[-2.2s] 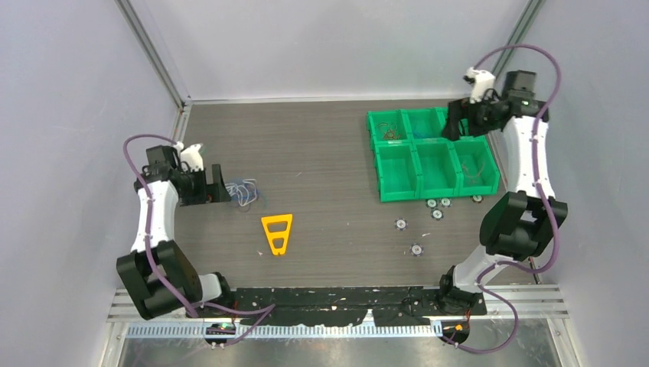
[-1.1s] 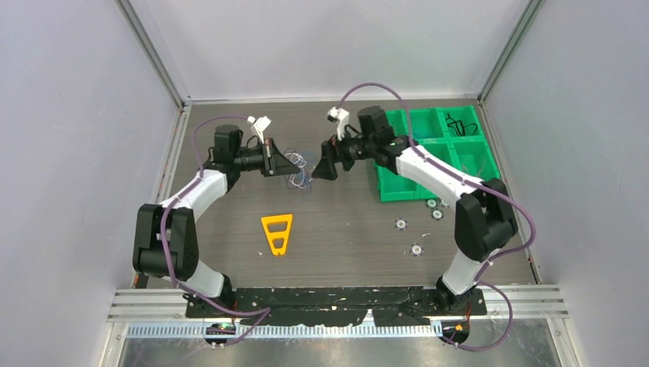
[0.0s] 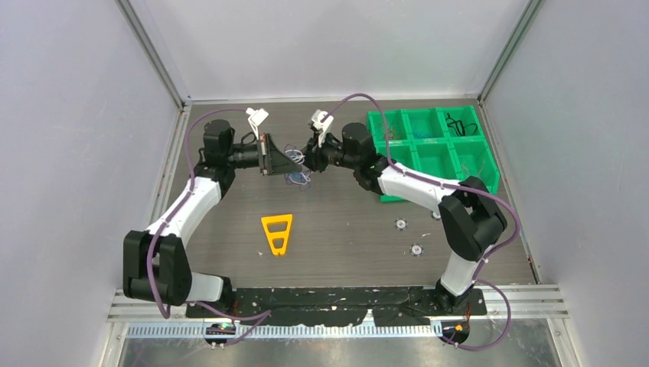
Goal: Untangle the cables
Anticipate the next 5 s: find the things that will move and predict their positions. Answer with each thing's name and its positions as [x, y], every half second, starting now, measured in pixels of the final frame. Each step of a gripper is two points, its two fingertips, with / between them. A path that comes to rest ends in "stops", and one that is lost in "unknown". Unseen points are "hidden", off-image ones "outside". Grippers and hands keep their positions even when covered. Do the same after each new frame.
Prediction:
white cable: [297, 164] [282, 173] [264, 170] [286, 179] [294, 180] [301, 168] [308, 156] [309, 148] [307, 146] [305, 144] [303, 143]
blue cable: [298, 173] [285, 186] [259, 186] [284, 197] [294, 198] [304, 189] [313, 179] [308, 181] [303, 185] [298, 181] [278, 173]
purple cable: [297, 178] [284, 189] [260, 188] [283, 199] [293, 199] [305, 193] [317, 186] [314, 195] [313, 202] [308, 196] [284, 192]
robot's left gripper: [302, 167]/[302, 167] [267, 171]/[267, 172] [262, 172]/[263, 172] [286, 180]/[286, 181] [290, 181]/[290, 181] [292, 182]/[292, 182] [268, 174]/[270, 175] [268, 167]/[281, 174] [294, 152]/[302, 159] [287, 155]/[288, 155] [254, 153]/[255, 153]
robot's right gripper: [296, 156]/[298, 153] [335, 131]/[335, 131] [309, 149]/[320, 135] [285, 177]/[288, 150] [291, 183]/[291, 165] [296, 183]/[295, 176] [310, 162]/[310, 161] [317, 135]/[317, 134] [314, 135]/[315, 134] [331, 125]/[331, 125] [353, 122]/[354, 122]

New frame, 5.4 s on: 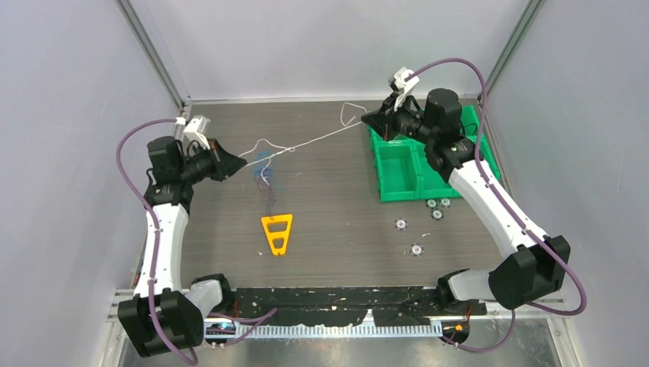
white cable: [301, 142] [298, 158] [301, 174] [304, 188] [315, 164] [310, 164] [314, 136] [349, 113] [414, 103] [436, 123] [440, 135]
blue cable: [264, 168] [272, 176] [284, 185] [299, 195] [311, 187] [306, 191] [307, 195] stops
purple cable: [267, 190] [277, 196] [286, 200] [295, 205] [310, 205] [307, 207] stops
robot's left gripper: [244, 160]/[245, 160] [251, 165]/[252, 165] [284, 162]/[284, 163] [287, 163]/[287, 163] [268, 144]/[290, 158] [272, 132]/[300, 138] [264, 174]/[291, 180] [259, 168]/[285, 180] [267, 178]/[290, 196] stops
robot's right gripper: [365, 117]/[365, 116] [361, 106]/[362, 106] [317, 166]/[327, 140] [307, 158]/[308, 157] [297, 127]/[297, 127] [291, 122]/[292, 122] [302, 62]/[302, 62] [346, 44]/[347, 44] [428, 22]/[429, 22] [472, 44]/[473, 44] [467, 79]/[468, 79]

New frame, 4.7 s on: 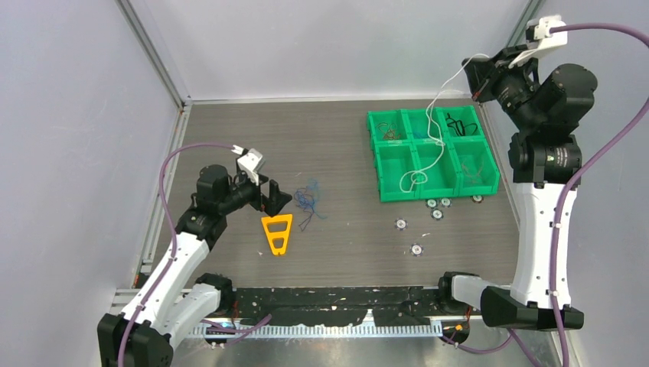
white cable: [432, 142] [443, 131] [437, 145] [432, 160] [430, 168] stops
robot's left gripper: [269, 179]/[291, 195] [270, 180]/[292, 195] [269, 176]/[292, 192] [264, 180]/[287, 196] [261, 181]/[285, 197] [261, 181]/[285, 198] [261, 183]/[285, 199] [271, 190]/[290, 198] [291, 196]/[300, 196] [274, 192]/[287, 190] [266, 191]/[282, 189]
robot's right gripper: [467, 60]/[467, 60] [469, 86]/[470, 86] [451, 116]/[452, 116] [432, 138]/[432, 137] [451, 139]/[452, 139] [454, 130]/[455, 130] [435, 156]/[445, 151] [424, 141]/[446, 129] [346, 170]/[359, 158] [309, 187]/[324, 176] [304, 184]/[321, 174]

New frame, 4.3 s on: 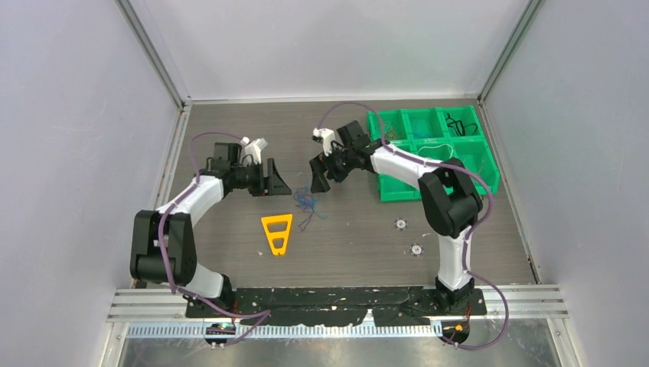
blue cable: [308, 200] [310, 201] [311, 202] [311, 201] [310, 200] [305, 206] [302, 210] [300, 209] [299, 203] [298, 162] [313, 131]
purple cable: [305, 208] [305, 209] [305, 210] [305, 210] [305, 210] [302, 215] [300, 218] [299, 217] [297, 215] [290, 197] [284, 189]
robot's left gripper: [279, 192]/[291, 191] [268, 192]/[283, 190] [266, 191]/[282, 189] [266, 192]/[282, 190] [266, 193]/[282, 192] [266, 194]/[282, 192] [265, 193]/[281, 191] [260, 193]/[276, 190] [259, 189]/[275, 186] [273, 161]/[291, 174] [297, 139]/[308, 149]
robot's right gripper: [313, 190]/[328, 177] [303, 180]/[321, 169] [308, 189]/[323, 179] [311, 184]/[323, 174] [313, 193]/[324, 183] [311, 198]/[319, 185] [304, 201]/[310, 187] [296, 198]/[302, 184] [297, 190]/[297, 189] [301, 121]/[301, 120] [293, 110]/[293, 109]

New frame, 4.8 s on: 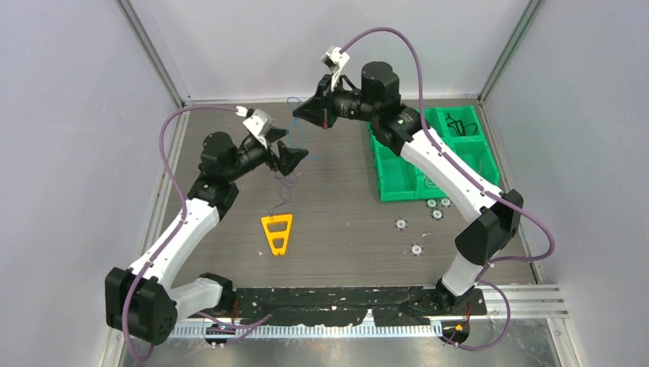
blue cable: [298, 135] [345, 123] [392, 111] [426, 102] [429, 100] [424, 114] [422, 126] hidden hidden hidden hidden
purple cable: [284, 188] [284, 194] [283, 200] [283, 204] [283, 204] [283, 204] [283, 204] [286, 204] [291, 204] [296, 205] [306, 183]
robot's left gripper: [289, 132]/[308, 150] [281, 187]/[292, 194] [271, 163]/[293, 177] [268, 170]/[291, 183] [264, 173]/[288, 185] [264, 171]/[288, 183] [262, 173]/[286, 184] [259, 191]/[277, 192] [269, 193]/[277, 193] [283, 203]/[284, 203] [295, 148]/[296, 148]
robot's right gripper: [294, 113]/[294, 113] [324, 63]/[324, 63] [401, 69]/[402, 69] [429, 106]/[430, 106] [437, 88]/[437, 88] [437, 97]/[437, 97] [420, 130]/[423, 128] [411, 113]/[434, 102] [365, 158]/[381, 148] [357, 175]/[372, 168] [323, 164]/[339, 156]

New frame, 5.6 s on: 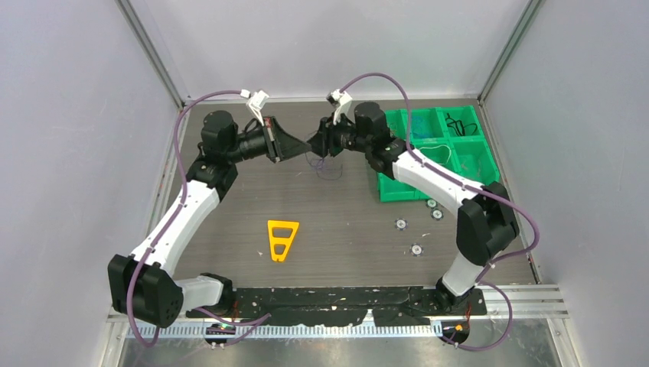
purple cable: [324, 165] [319, 149] [325, 146] [327, 150] [343, 137] [380, 143] [410, 167] [398, 175] [395, 176] stops
robot's left gripper: [311, 145]/[311, 146] [295, 121]/[296, 121] [304, 130]/[305, 130] [317, 134]/[317, 134] [318, 131]/[319, 132] [288, 142]/[306, 147] [276, 148]/[298, 152] [272, 151]/[295, 156] [257, 149]/[279, 150] [280, 160]/[300, 168] [277, 160]/[298, 169]
robot's right gripper: [306, 145]/[312, 142] [352, 159]/[353, 159] [341, 136]/[341, 135] [315, 149]/[321, 135] [318, 158]/[318, 157] [388, 139]/[388, 138] [405, 166]/[405, 166] [385, 171]/[402, 167] [396, 136]/[422, 127] [379, 132]/[402, 126] [408, 177]/[420, 169]

